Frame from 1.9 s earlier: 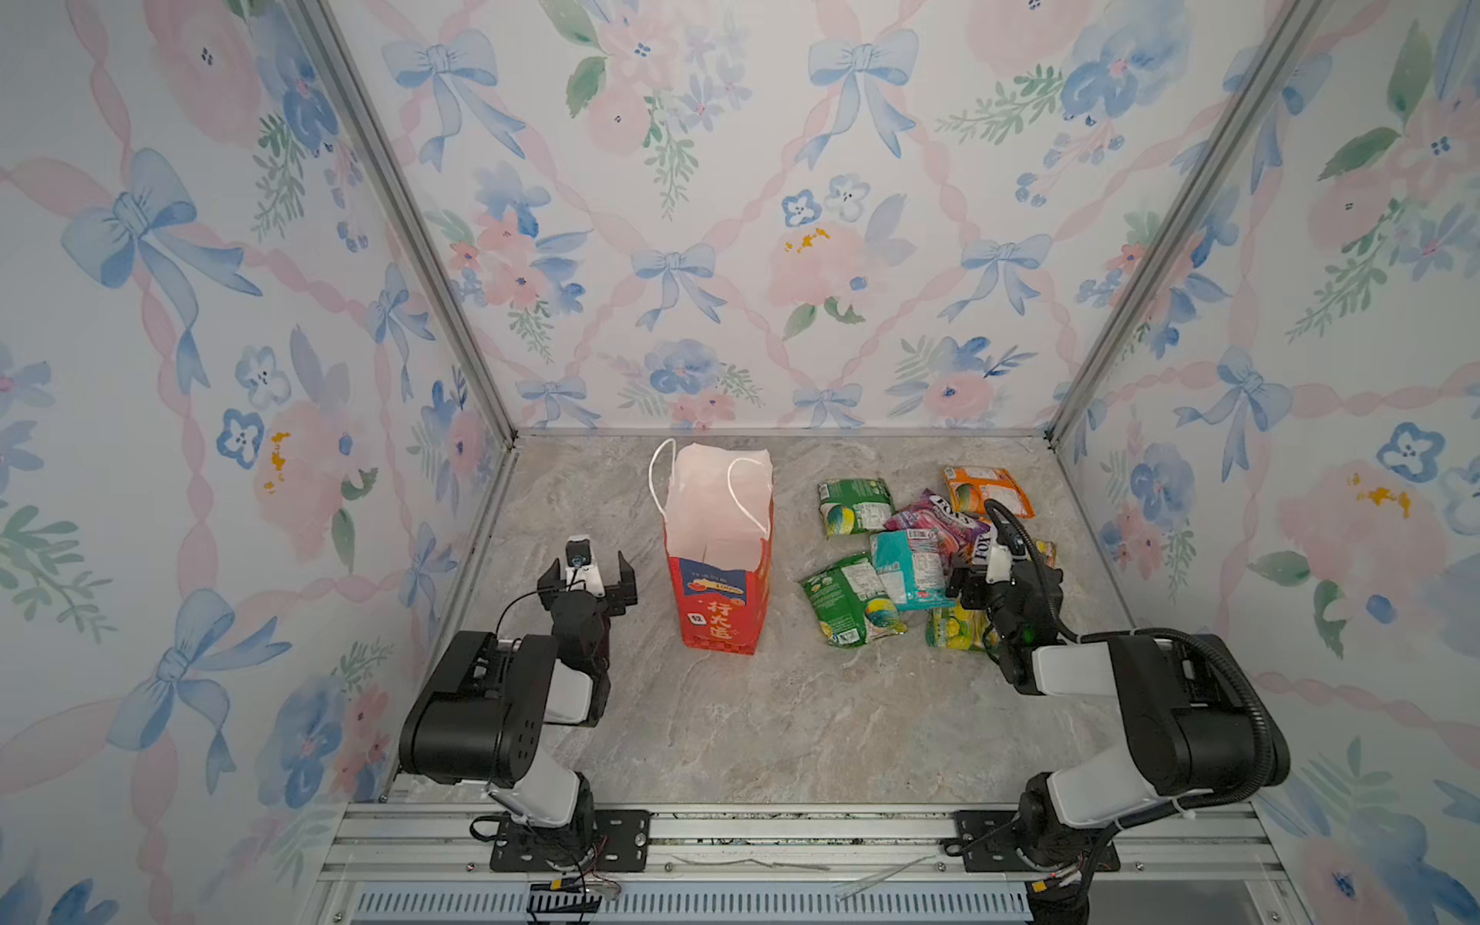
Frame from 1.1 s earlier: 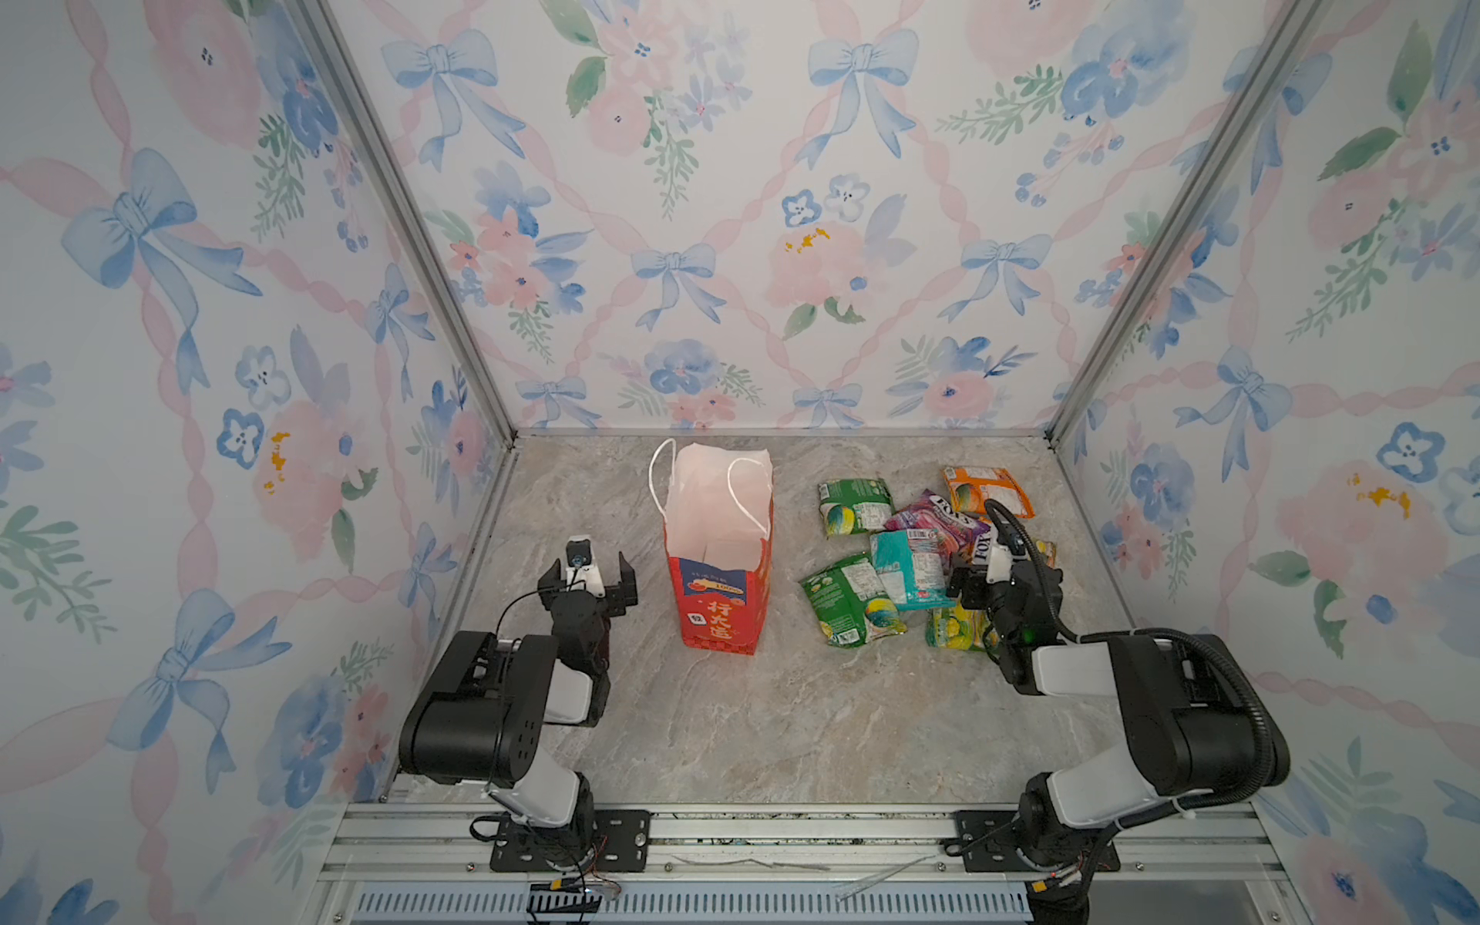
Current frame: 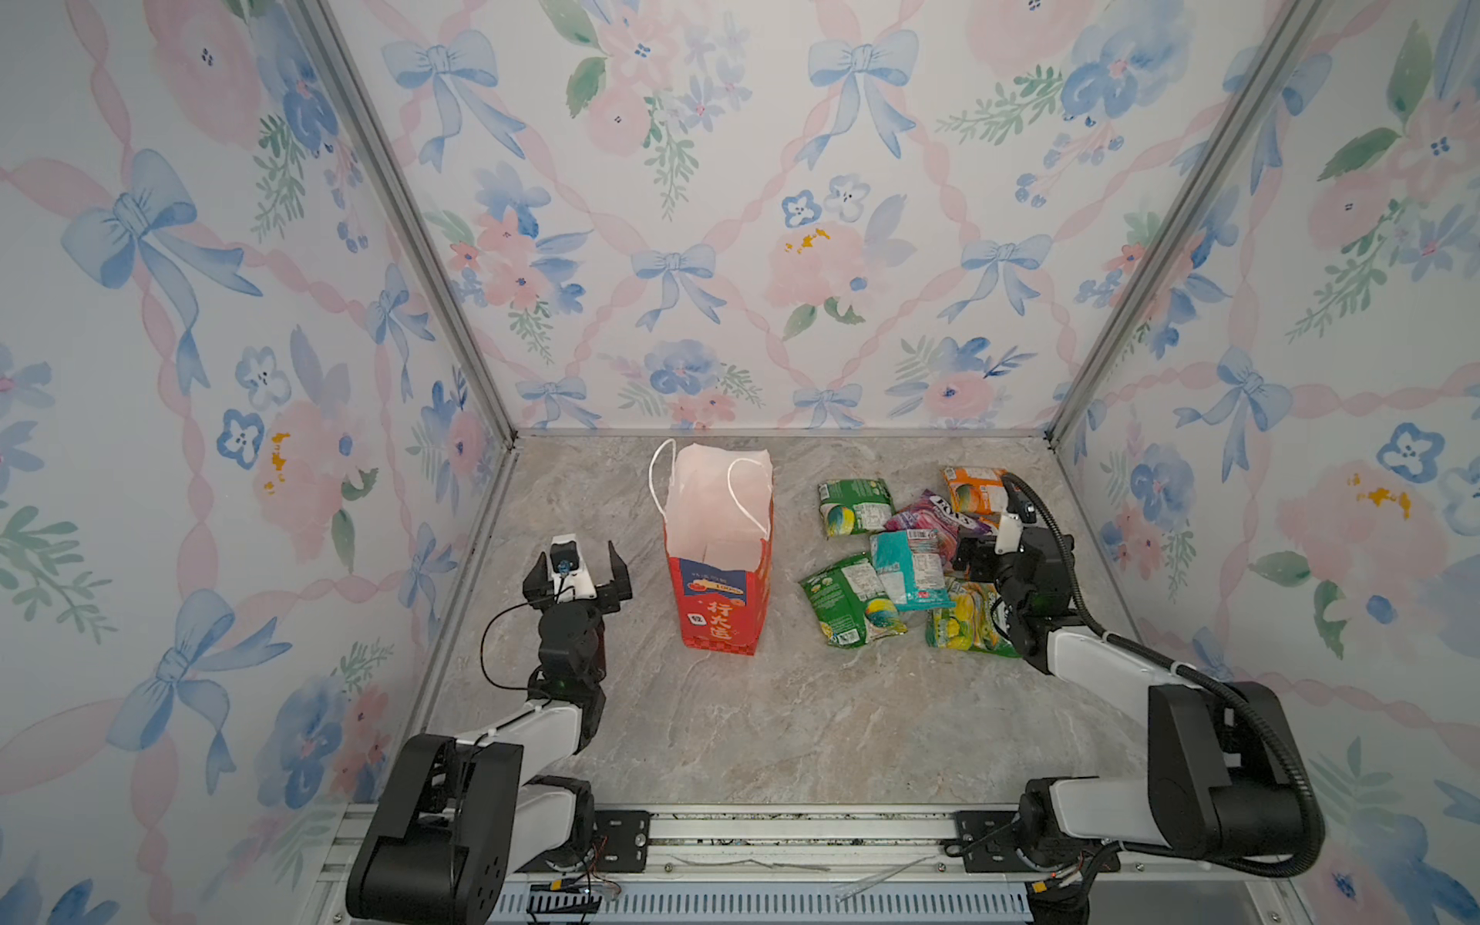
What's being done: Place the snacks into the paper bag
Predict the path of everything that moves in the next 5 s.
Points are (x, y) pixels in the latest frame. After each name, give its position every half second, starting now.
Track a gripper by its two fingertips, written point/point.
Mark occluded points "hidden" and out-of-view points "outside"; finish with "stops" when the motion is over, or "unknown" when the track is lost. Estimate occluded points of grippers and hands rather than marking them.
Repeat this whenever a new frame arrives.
robot's left gripper: (549, 553)/(612, 544) (553, 524)/(618, 517) (551, 497)/(615, 483) (612, 481)/(664, 467) (640, 495)/(692, 487) (645, 514)/(700, 504) (650, 508)/(701, 500) (661, 510)/(694, 505) (673, 506)/(687, 505) stops
robot's right gripper: (960, 529)/(1017, 531) (945, 518)/(999, 520) (924, 514)/(974, 513) (921, 520)/(971, 517) stops

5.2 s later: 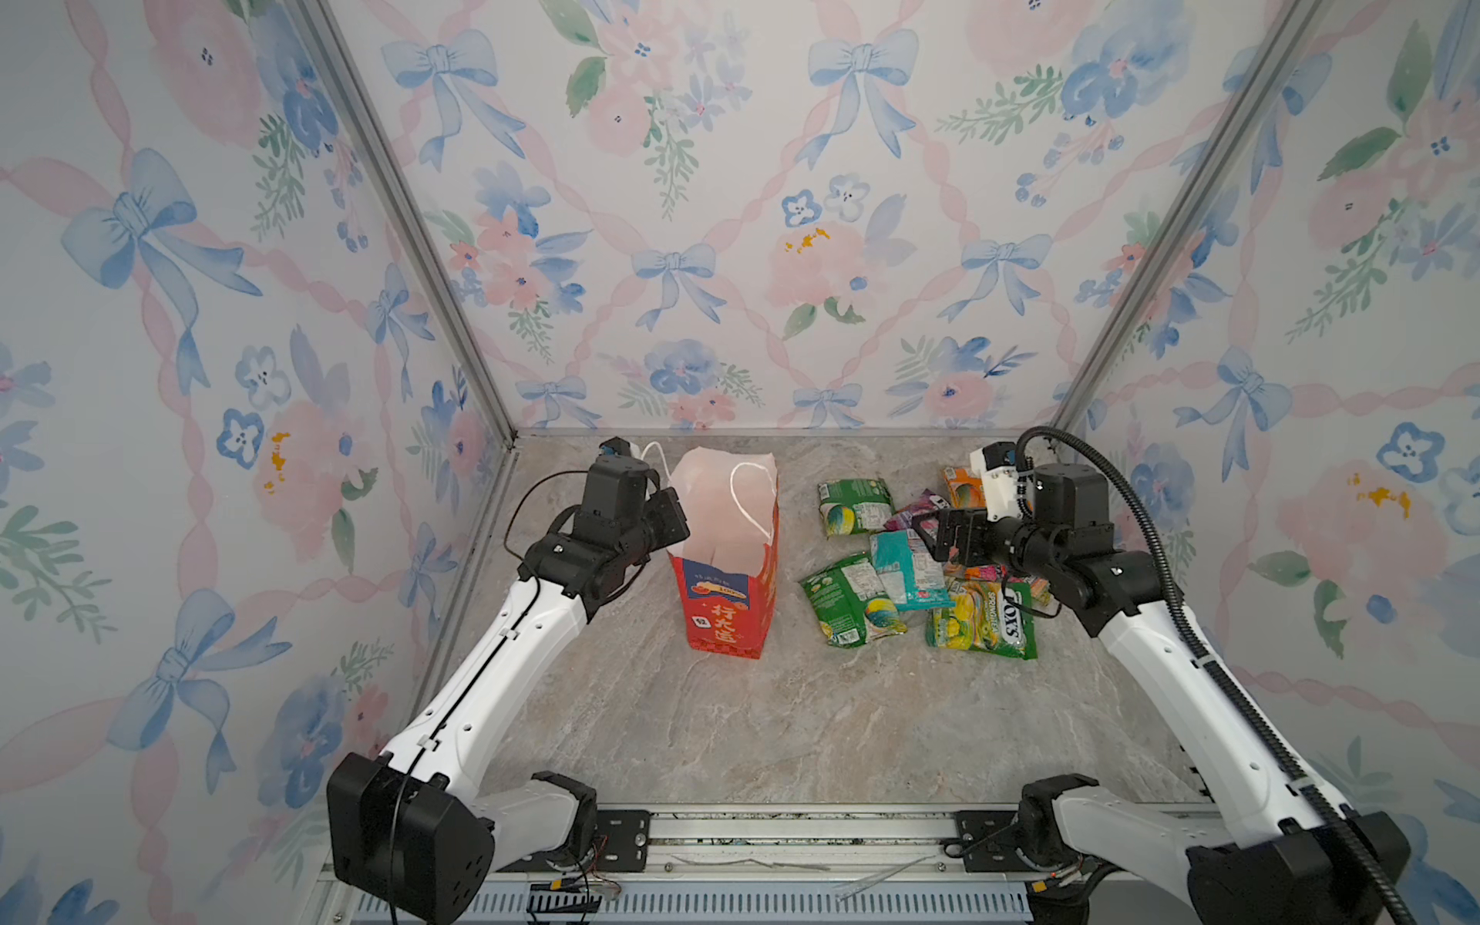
red paper bag: (724, 550) (728, 546) (742, 539) stops
robot's left gripper: (675, 510)/(676, 510) (677, 507)/(678, 507) (691, 502)/(693, 501) stops
robot's right gripper: (913, 522)/(963, 518) (910, 528)/(958, 524) (887, 569)/(924, 576) (889, 604)/(923, 623) (886, 613)/(919, 635) (877, 614)/(907, 637) (863, 598)/(888, 621) (852, 600)/(873, 620) (853, 610)/(870, 626) stops

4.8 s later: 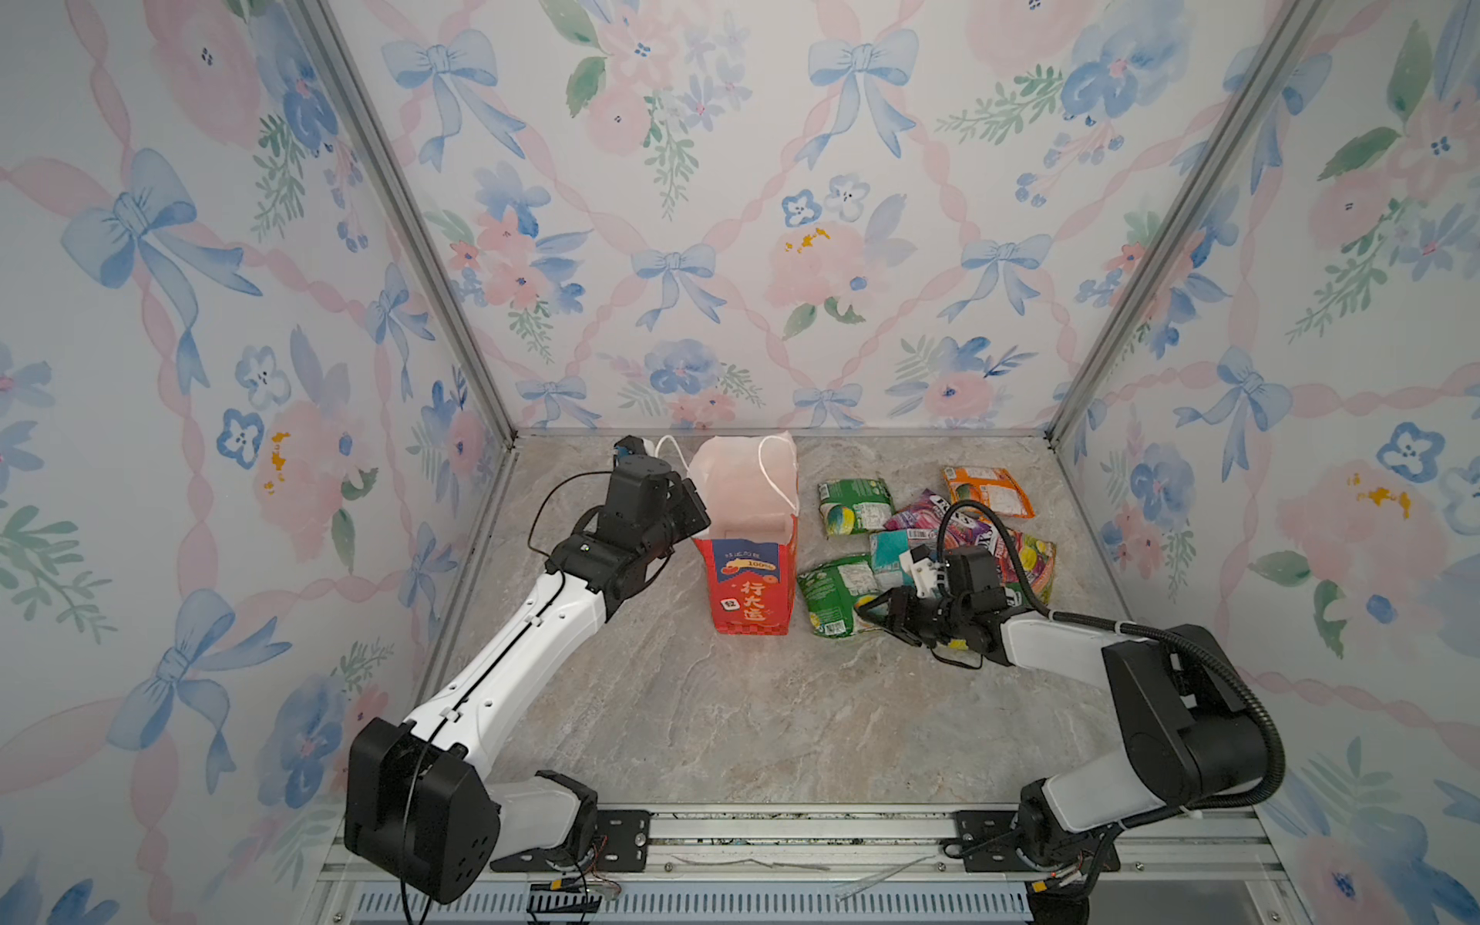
red paper bag: (747, 532) (747, 532) (748, 533) (749, 534) (749, 534) (752, 534) (756, 534) (767, 534) (775, 536) stops
green snack packet: (842, 594) (840, 591) (841, 590) (857, 574) (890, 555) (881, 474) (893, 391) (851, 384) (805, 409) (799, 460) (809, 495)
robot's left gripper: (696, 499)/(697, 499) (696, 499)/(697, 499) (696, 500)/(697, 499) (697, 500)/(699, 499) (699, 500)/(700, 500) (701, 501)/(702, 500) (705, 498)/(707, 498) (722, 495)/(723, 494) (729, 496)/(731, 495) stops
robot's right gripper: (859, 612)/(871, 621) (853, 610)/(864, 619) (857, 614)/(860, 616) (861, 583)/(863, 583) (884, 560)/(886, 560) (902, 470)/(903, 470) (902, 390)/(902, 390) (855, 379)/(855, 379) (802, 401)/(802, 401) (800, 452)/(801, 451) (809, 494)/(812, 493)

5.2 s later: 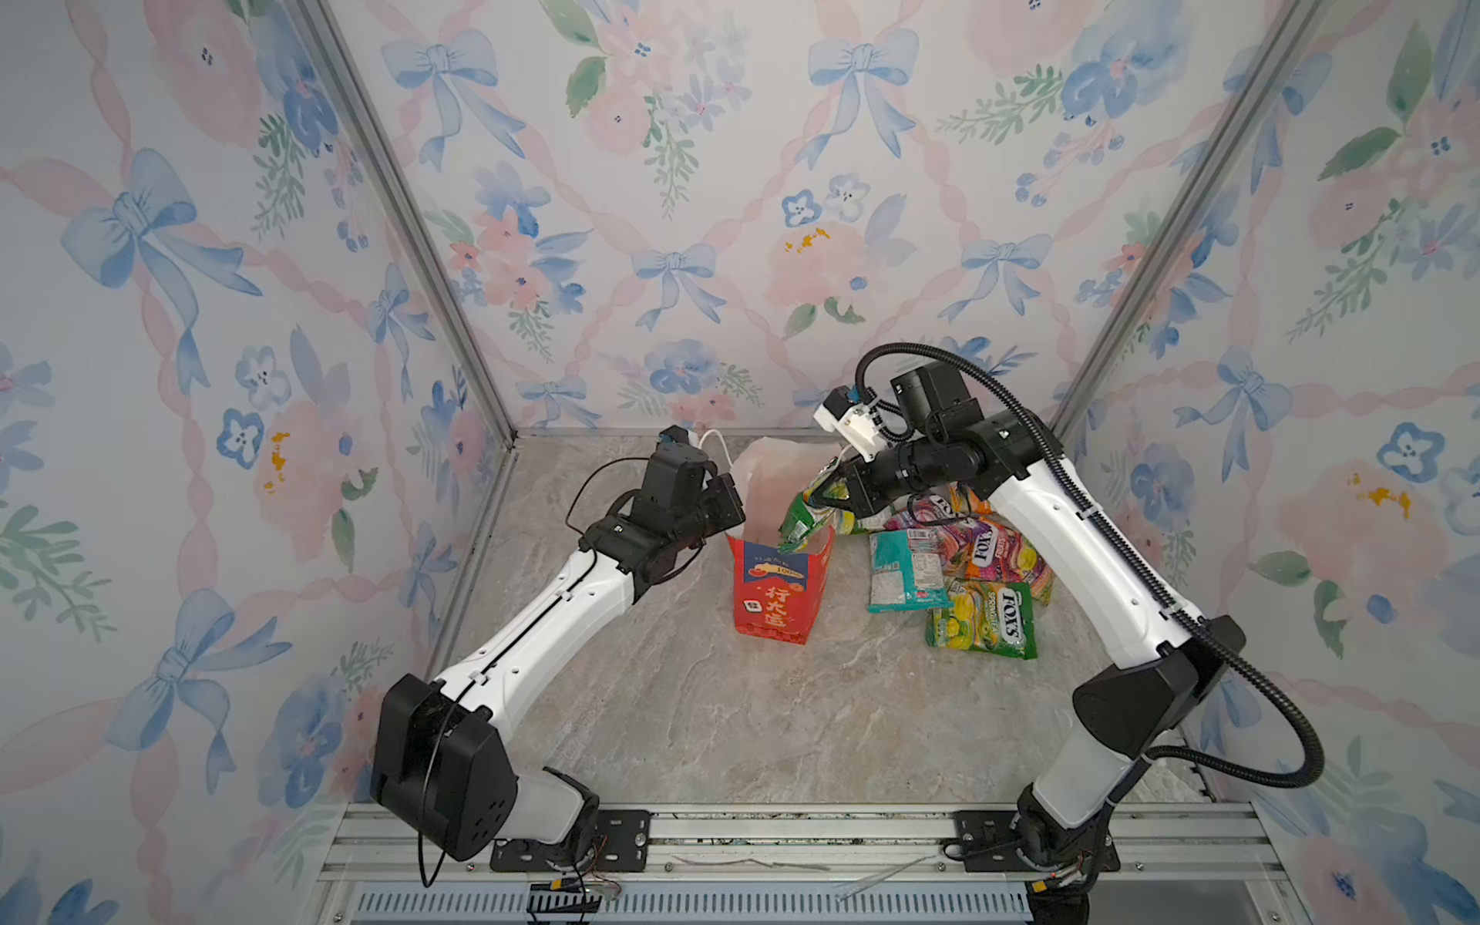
green snack packet: (812, 504) (807, 486) (802, 476) (814, 467) (814, 479) (814, 490) (814, 502) hidden hidden hidden hidden
robot's right gripper: (815, 498)/(817, 496) (810, 480)/(813, 479) (805, 468)/(808, 467) (817, 454)/(819, 453) (816, 474)/(819, 473) (811, 501)/(814, 499) (810, 503)/(815, 500) (801, 501)/(817, 492) (835, 491)/(875, 466) (953, 511)/(1004, 513) (954, 544)/(996, 566)

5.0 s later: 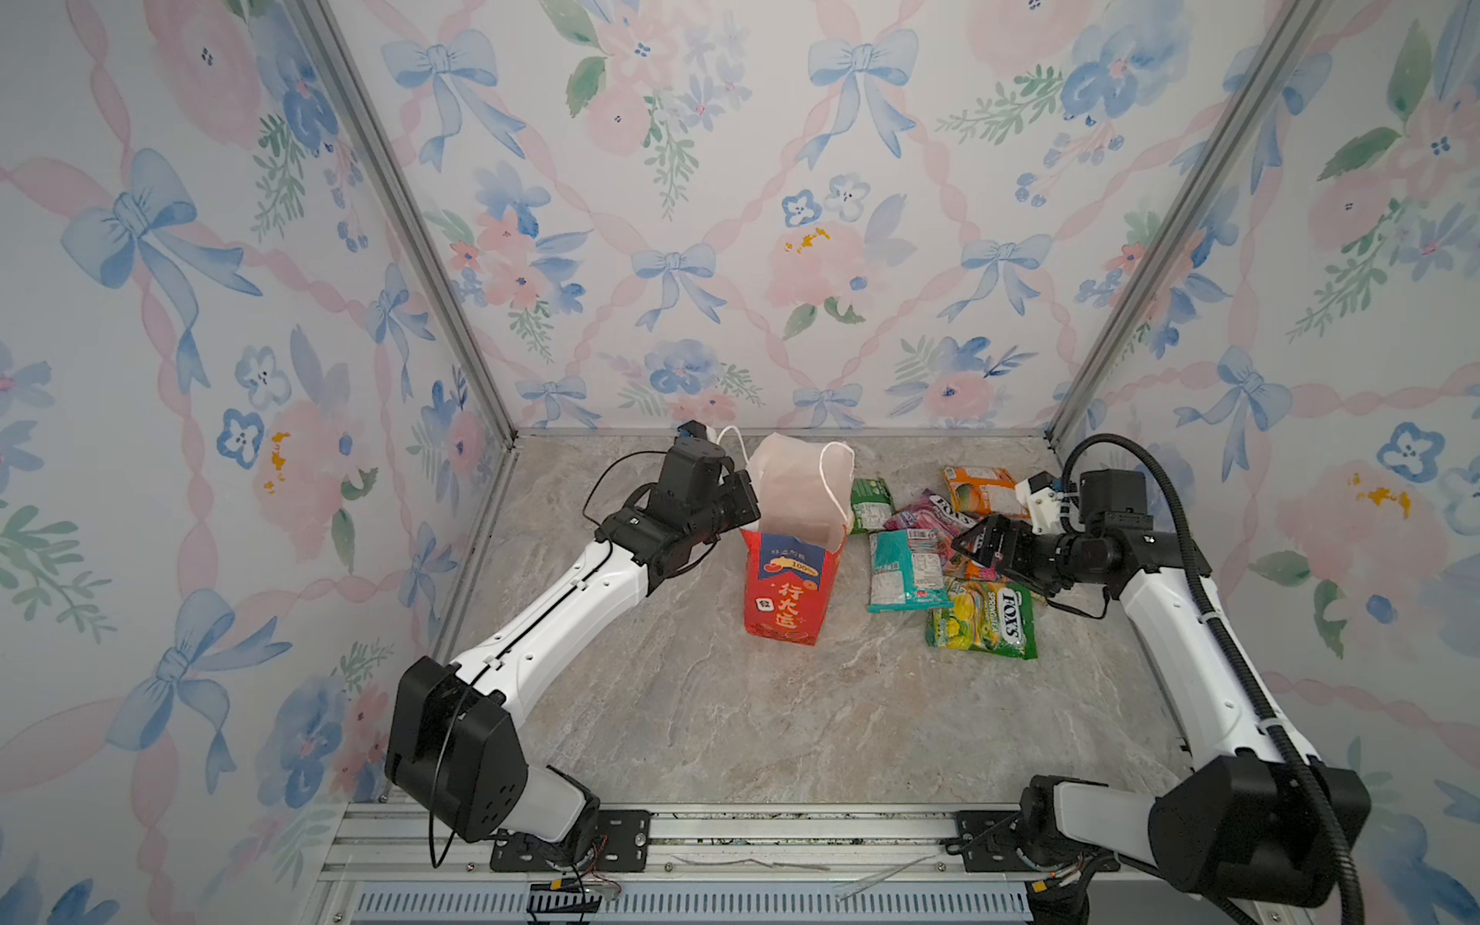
teal snack packet: (909, 569) (909, 569) (909, 569) (907, 570) (900, 572) (901, 563) (911, 538) (931, 482) (927, 413) (882, 409) (838, 407)
robot's right gripper: (954, 544)/(996, 566) (935, 558)/(974, 581) (909, 565)/(947, 585) (889, 565)/(931, 577) (886, 571)/(917, 579) (896, 562)/(905, 565) (902, 543)/(910, 544) (936, 479)/(944, 480) (929, 411)/(939, 409) (881, 406)/(892, 403) (838, 404)/(850, 400)

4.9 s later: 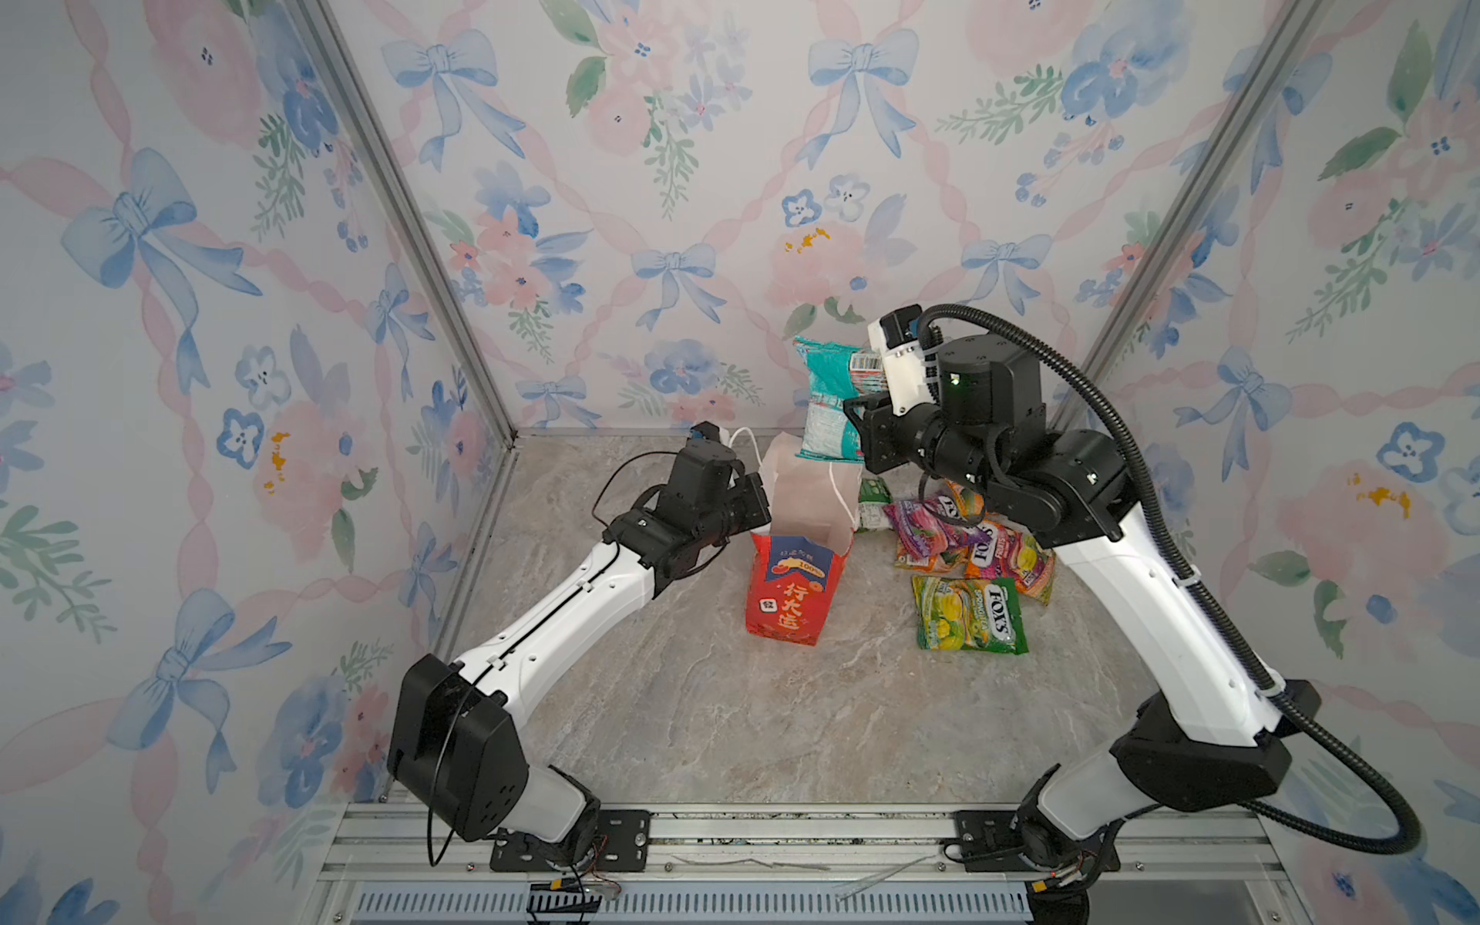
teal snack packet: (849, 405) (798, 416) (812, 428) (808, 454) (811, 479) (810, 498) (813, 504) (814, 509) (809, 530) stops
robot's right gripper: (847, 405)/(858, 401) (800, 415)/(812, 410) (812, 428)/(823, 423) (806, 451)/(817, 446) (819, 474)/(830, 468) (819, 487)/(829, 481) (823, 493)/(833, 488) (823, 494)/(834, 489) (809, 494)/(835, 481) (795, 492)/(832, 476) (883, 494)/(937, 478)

